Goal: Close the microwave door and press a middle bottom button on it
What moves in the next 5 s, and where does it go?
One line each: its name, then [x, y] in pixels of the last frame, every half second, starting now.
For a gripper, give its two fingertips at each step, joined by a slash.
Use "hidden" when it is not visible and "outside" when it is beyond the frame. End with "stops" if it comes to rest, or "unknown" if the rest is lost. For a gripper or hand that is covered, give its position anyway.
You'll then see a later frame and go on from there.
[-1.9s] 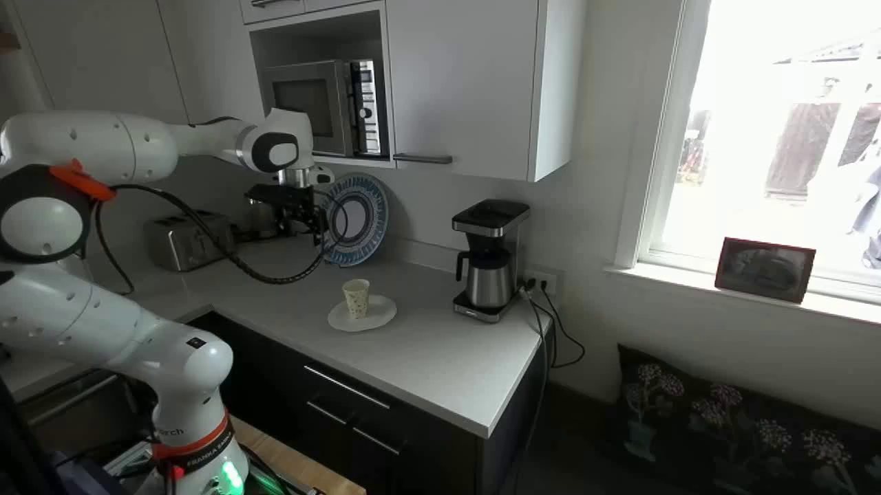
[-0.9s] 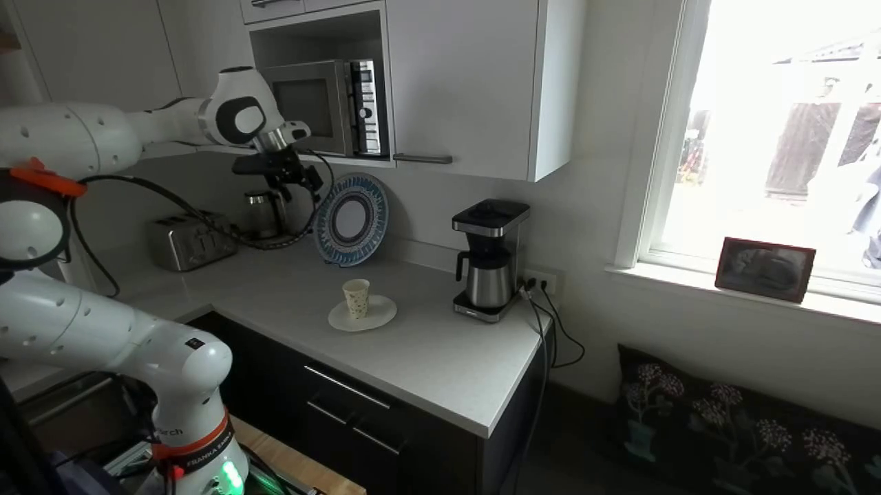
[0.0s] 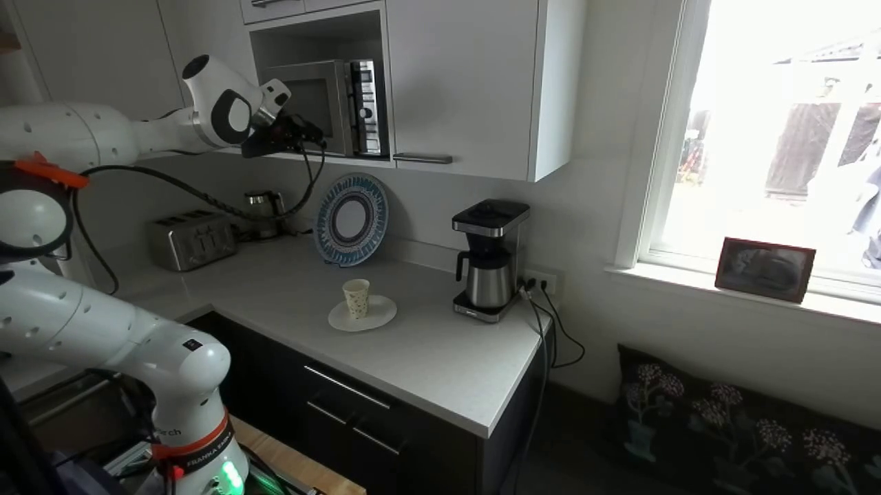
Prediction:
gripper: [326, 147]/[303, 152] [333, 135]/[309, 138] [343, 131]/[321, 132] [352, 131]/[329, 130] [350, 127]/[328, 126] [350, 123]/[329, 122] [353, 122]/[333, 121] [355, 121]/[335, 120] [356, 129]/[338, 128] [359, 137]/[342, 136] [360, 136]/[340, 137]

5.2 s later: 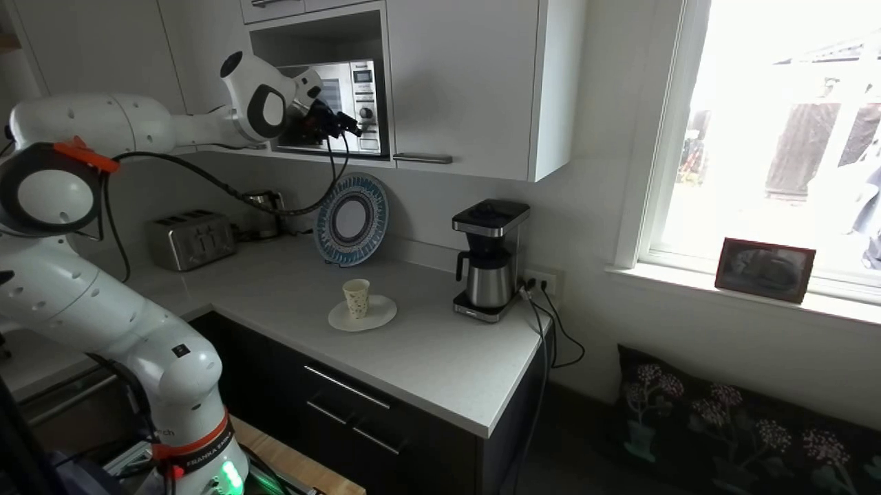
gripper: [361, 134]/[340, 137] [362, 132]/[340, 136] [364, 132]/[342, 137] [371, 139]/[355, 141] [367, 131]/[363, 131] [367, 132]/[367, 132] stops

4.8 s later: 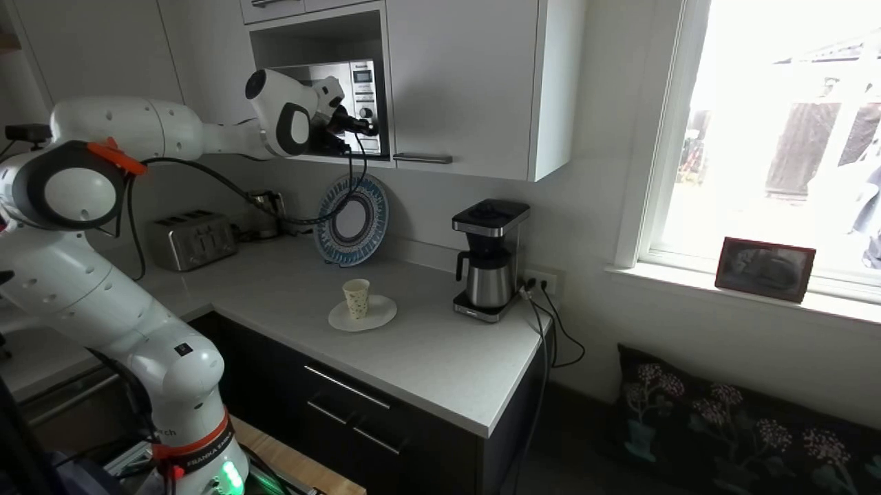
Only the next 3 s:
gripper: [372, 134]/[372, 134] [372, 133]/[372, 133] [375, 130]/[374, 130] [379, 125]/[373, 126] [373, 120]/[357, 122] [351, 120]/[333, 123] [325, 132]/[308, 132]

